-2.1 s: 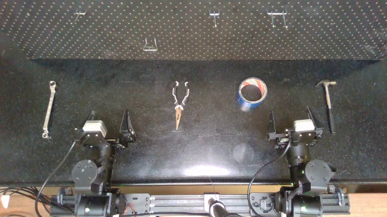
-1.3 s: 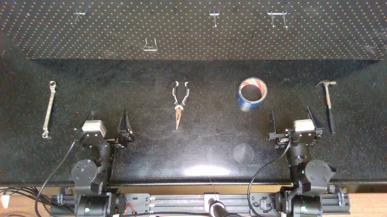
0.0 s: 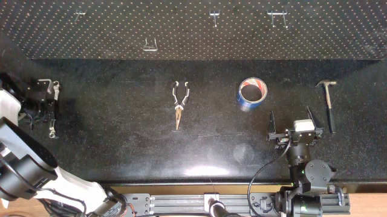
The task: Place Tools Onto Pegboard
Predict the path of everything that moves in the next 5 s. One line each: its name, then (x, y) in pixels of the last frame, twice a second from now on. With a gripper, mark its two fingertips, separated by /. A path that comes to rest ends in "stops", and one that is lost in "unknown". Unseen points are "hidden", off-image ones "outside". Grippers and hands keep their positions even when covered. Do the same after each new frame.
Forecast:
silver wrench: (54, 109) (82, 96) (93, 53) (80, 52) (85, 46) (92, 34) stops
needle-nose pliers: (180, 104) (180, 104) (180, 104) (180, 104) (180, 104) (180, 104) (180, 104) (180, 104) (171, 87) (149, 47) (142, 39)
left gripper: (53, 108)/(57, 108) (80, 99)/(85, 99) (90, 54)/(96, 54) (78, 53)/(83, 52) (82, 48)/(88, 47) (164, 101)/(185, 102) (167, 99)/(186, 100) (171, 98)/(186, 98) (164, 80)/(178, 79) (142, 37)/(155, 36) (128, 29)/(147, 25)

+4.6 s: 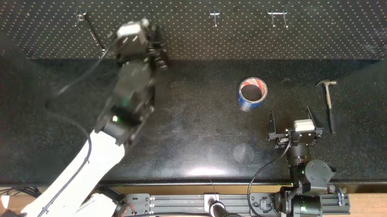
needle-nose pliers: (145, 39) (141, 39) (139, 39) (146, 43) (151, 45) stops
left gripper: (137, 29)/(151, 28) (126, 29)/(146, 24) (114, 34)/(141, 28) (100, 64)/(134, 61) (95, 88)/(132, 89) (101, 105)/(136, 108) (103, 108)/(137, 112) stops
right gripper: (272, 110)/(307, 106) (272, 110)/(307, 106) (272, 110)/(307, 106) (272, 110)/(307, 106) (272, 110)/(307, 106) (272, 110)/(307, 106) (272, 105)/(309, 103) (253, 96)/(283, 95) (234, 92)/(253, 90) (238, 94)/(244, 93) (237, 88)/(242, 87)

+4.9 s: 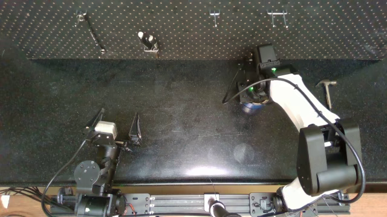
blue tape roll: (255, 93) (240, 67) (225, 41) (211, 19) (207, 18) (213, 25) stops
small claw hammer: (329, 105) (329, 105) (329, 105) (329, 105) (329, 105) (329, 105) (329, 105) (327, 102) (317, 85) (302, 63) (275, 33)
right gripper: (240, 93)/(246, 93) (225, 67)/(230, 66) (210, 40)/(215, 39) (196, 17)/(201, 16) (191, 23)/(202, 20) (219, 55)/(242, 51) (320, 107)/(338, 106) (318, 103)/(333, 103) (310, 87)/(320, 87) (297, 67)/(303, 67) (272, 54)/(284, 54)

